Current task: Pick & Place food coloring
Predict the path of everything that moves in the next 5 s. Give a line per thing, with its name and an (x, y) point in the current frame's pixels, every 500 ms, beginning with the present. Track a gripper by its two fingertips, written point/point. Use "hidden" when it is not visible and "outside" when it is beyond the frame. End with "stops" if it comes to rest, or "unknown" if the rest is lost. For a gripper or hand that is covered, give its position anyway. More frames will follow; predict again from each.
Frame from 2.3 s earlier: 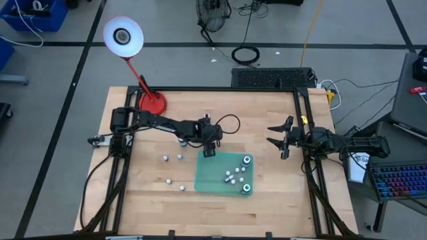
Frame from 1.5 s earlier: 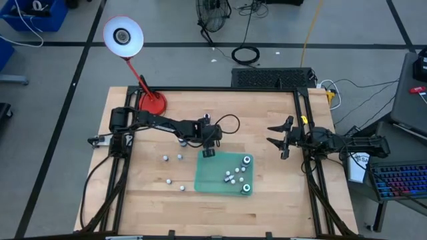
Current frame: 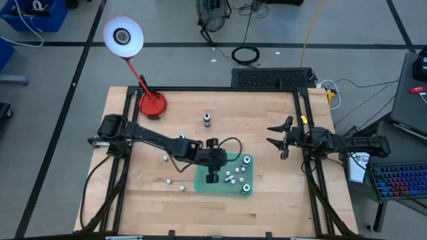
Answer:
robot's left gripper: (225, 161)/(225, 164) (228, 164)/(228, 167) (227, 165)/(227, 168) (226, 164)/(226, 171) (212, 158)/(213, 166) (190, 182)/(192, 190) (186, 177)/(189, 182) (182, 179)/(186, 184) (182, 183)/(185, 189) stops

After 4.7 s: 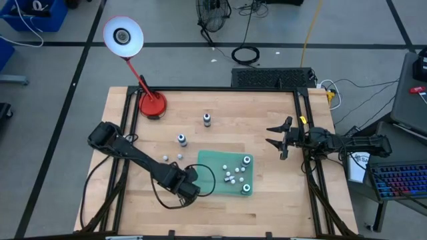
robot's left gripper: (183, 182)/(186, 188) (182, 184)/(185, 190) (183, 182)/(186, 188) (182, 183)/(185, 190) (182, 184)/(185, 189) (183, 186)/(184, 188) (184, 183)/(185, 186) (216, 172)/(216, 175) (223, 174)/(223, 177) (224, 174)/(224, 178) (223, 178)/(223, 182)

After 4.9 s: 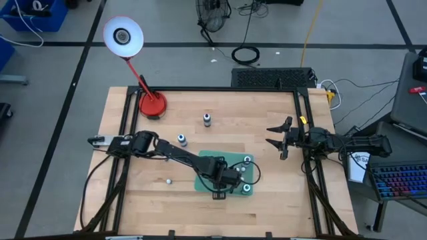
robot's left gripper: (223, 178)/(223, 182) (224, 177)/(225, 181) (221, 175)/(221, 180) (190, 179)/(190, 185) (179, 173)/(181, 178) (168, 177)/(172, 180) (165, 179)/(168, 182) (169, 176)/(172, 180) (198, 152)/(199, 156) (209, 160)/(209, 163) (210, 163)/(210, 166)

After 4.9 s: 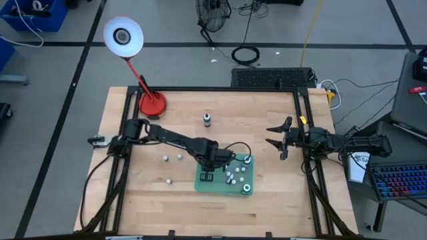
robot's left gripper: (210, 162)/(210, 166) (210, 164)/(210, 168) (210, 161)/(210, 171) (203, 155)/(204, 165) (183, 151)/(188, 161) (176, 150)/(183, 157) (176, 153)/(183, 160) (178, 153)/(184, 160) (180, 156)/(181, 158) (192, 166)/(193, 168) (207, 164)/(207, 167)

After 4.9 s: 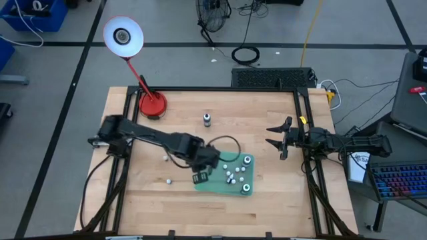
robot's left gripper: (202, 161)/(203, 164) (218, 167)/(218, 170) (221, 166)/(221, 169) (220, 169)/(220, 171) (219, 169)/(220, 176) (212, 158)/(213, 166) (179, 152)/(184, 159) (164, 155)/(170, 159) stops

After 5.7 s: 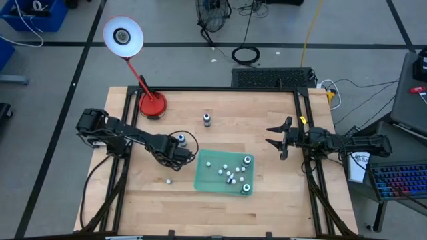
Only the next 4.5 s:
robot's left gripper: (162, 156)/(168, 160) (165, 154)/(167, 156) (193, 156)/(194, 158) (214, 155)/(215, 158) (218, 162)/(218, 164) (217, 161)/(218, 167) (217, 160)/(218, 167) (205, 154)/(207, 161) (175, 173)/(182, 178) (166, 179)/(173, 183)

